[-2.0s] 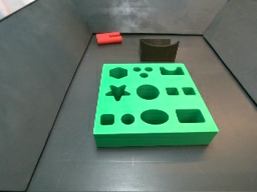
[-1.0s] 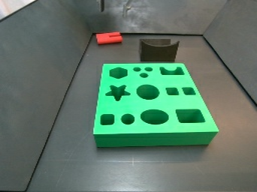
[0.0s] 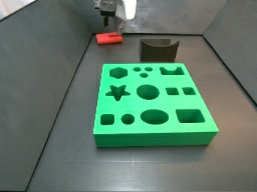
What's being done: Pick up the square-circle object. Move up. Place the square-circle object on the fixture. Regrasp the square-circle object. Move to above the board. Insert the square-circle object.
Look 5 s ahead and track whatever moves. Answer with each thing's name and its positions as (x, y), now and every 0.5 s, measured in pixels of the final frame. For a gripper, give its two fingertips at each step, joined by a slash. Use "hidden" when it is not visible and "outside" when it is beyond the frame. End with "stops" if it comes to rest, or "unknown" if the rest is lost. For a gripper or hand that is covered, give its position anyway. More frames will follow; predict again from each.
red square-circle peg: (109, 38) (109, 38) (109, 38) (108, 38) (107, 37) (108, 37) (108, 32) (108, 25) (108, 17) (108, 8) (104, 1)
gripper: (120, 34)/(107, 27) (118, 38)/(108, 31) (113, 43)/(105, 35) (109, 43)/(104, 38) (107, 42)/(104, 38) (108, 42)/(105, 38) (108, 37)/(105, 34) (107, 30)/(104, 27) (108, 22)/(104, 20) (107, 13)/(103, 11) (106, 2)/(102, 0)

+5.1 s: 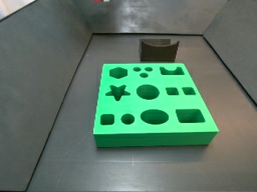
red square-circle peg: (104, 0) (114, 2) (125, 4) (136, 4) (148, 3) (159, 2) (161, 4) (160, 17) (159, 36) (159, 43) (159, 44)
gripper: outside (115, 2)/(108, 0) (130, 7)/(120, 6) (145, 10)/(134, 11) (157, 5)/(145, 6) (167, 5)/(154, 6) (170, 5)/(158, 5) (168, 20)/(156, 20) (166, 41)/(155, 40) (171, 46)/(151, 46) (176, 33)/(151, 33)

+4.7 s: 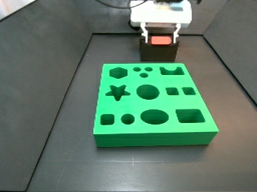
gripper: (173, 44)/(150, 44) (178, 27)/(152, 26) (182, 11)/(154, 9) (185, 2)/outside (184, 2)/outside (182, 1)/outside outside outside outside (172, 19)/(147, 19) (170, 35)/(146, 36)

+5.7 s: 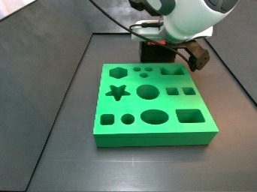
red square-circle peg: (158, 42) (157, 38) (161, 12) hidden hidden hidden hidden hidden hidden hidden hidden
gripper: (170, 42)/(147, 43) (164, 38)/(153, 38) (167, 16)/(156, 16) outside outside outside outside outside outside stops

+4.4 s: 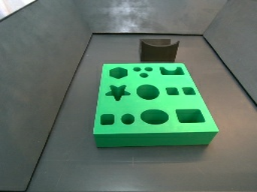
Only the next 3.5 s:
red square-circle peg: hidden hidden (126, 2) (122, 21) (117, 52) (112, 84) (114, 99) (119, 111)
gripper: outside outside outside (144, 15)/(117, 14) (129, 67)/(104, 67) (124, 86)/(101, 88) (130, 95)/(109, 96) (132, 109)/(112, 110)

